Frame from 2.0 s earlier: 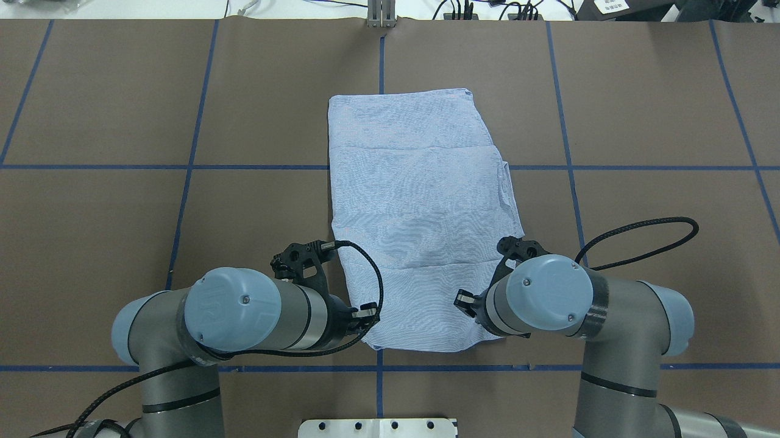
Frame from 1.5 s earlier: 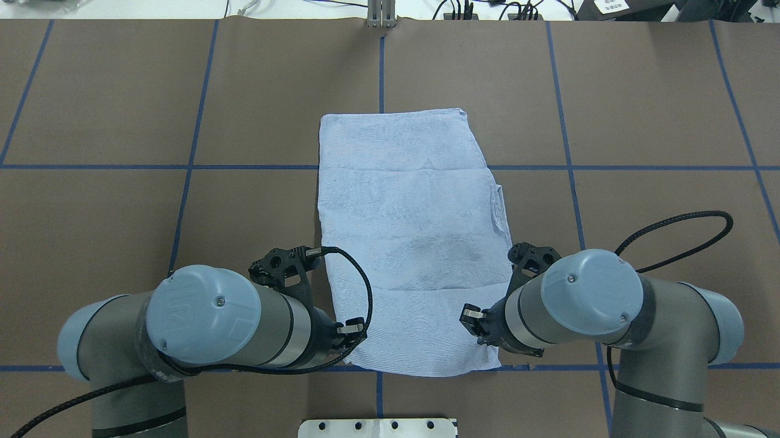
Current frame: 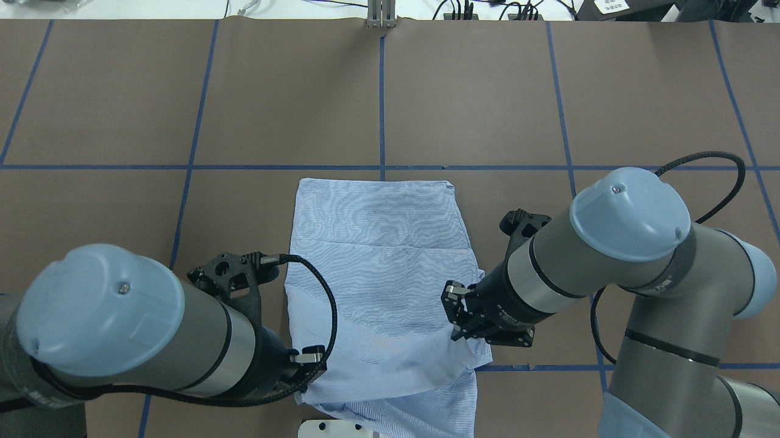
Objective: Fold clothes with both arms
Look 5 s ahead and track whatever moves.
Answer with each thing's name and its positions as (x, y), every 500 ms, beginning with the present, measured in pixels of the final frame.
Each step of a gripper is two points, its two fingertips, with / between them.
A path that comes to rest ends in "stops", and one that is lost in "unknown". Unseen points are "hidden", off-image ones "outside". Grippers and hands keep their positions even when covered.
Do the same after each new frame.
light blue striped shirt: (384, 304) (386, 289) (387, 273) (386, 263) (384, 255) stops
robot's left gripper: (302, 383)/(303, 383) (295, 308)/(296, 308) (303, 254)/(303, 254) (300, 225)/(300, 225) (302, 210)/(303, 210) (305, 197)/(305, 197) (303, 194)/(303, 194) (290, 192)/(309, 187) (254, 164)/(297, 151) (234, 146)/(279, 135) (229, 146)/(274, 135)
robot's right gripper: (456, 339)/(457, 339) (463, 283)/(464, 283) (454, 250)/(455, 251) (438, 221)/(439, 221) (434, 206)/(435, 207) (426, 198)/(426, 199) (426, 194)/(427, 195) (417, 179)/(439, 190) (402, 174)/(445, 192) (379, 225)/(423, 236) (364, 250)/(413, 252)

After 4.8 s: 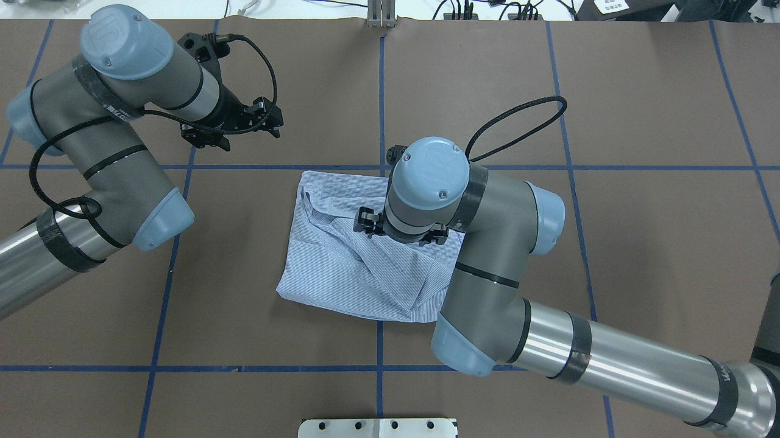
robot's right gripper: (372, 234)/(419, 241) (354, 284)/(404, 282) (325, 300)/(375, 301) (330, 292)/(377, 294) (336, 290)/(383, 292) (347, 276)/(393, 277) (372, 245)/(417, 244) (384, 229)/(427, 226) (403, 199)/(437, 194) (384, 188)/(420, 184) (379, 228)/(416, 221)

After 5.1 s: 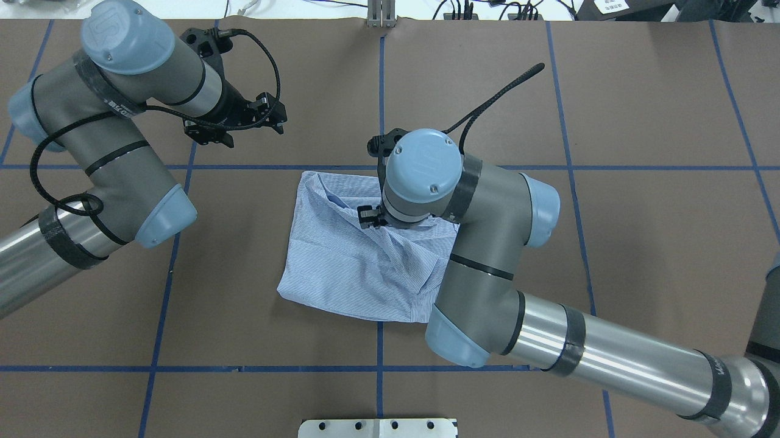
light blue striped shirt: (383, 249) (383, 249) (383, 249) (383, 249) (383, 249) (383, 249) (383, 248) (389, 240) (396, 230) stops
robot's left gripper: (234, 142)/(279, 130) (232, 143)/(277, 131) (232, 143)/(277, 131) (232, 143)/(277, 132) (232, 143)/(277, 132) (234, 143)/(279, 131) (236, 142)/(282, 129) (238, 141)/(283, 129) (238, 141)/(283, 129) (223, 132)/(270, 124) (135, 88)/(184, 92)
robot's right gripper: (381, 233)/(417, 226) (394, 265)/(420, 253) (397, 274)/(419, 260) (399, 286)/(419, 273) (410, 277)/(411, 276) (424, 240)/(425, 240) (446, 203)/(447, 203) (450, 189)/(450, 188) (453, 175)/(467, 167) (490, 130)/(530, 117) (620, 74)/(667, 59)

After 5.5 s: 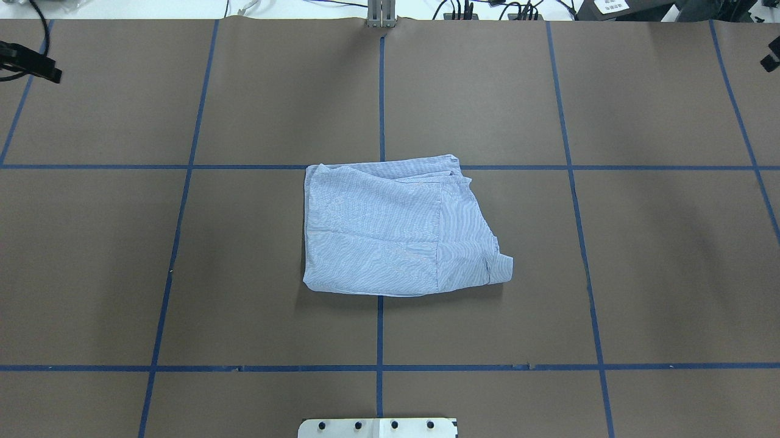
robot's left gripper: outside/(50, 77) outside outside outside outside outside outside stops
robot's right gripper: (770, 68)/outside outside outside outside outside outside outside outside outside stops

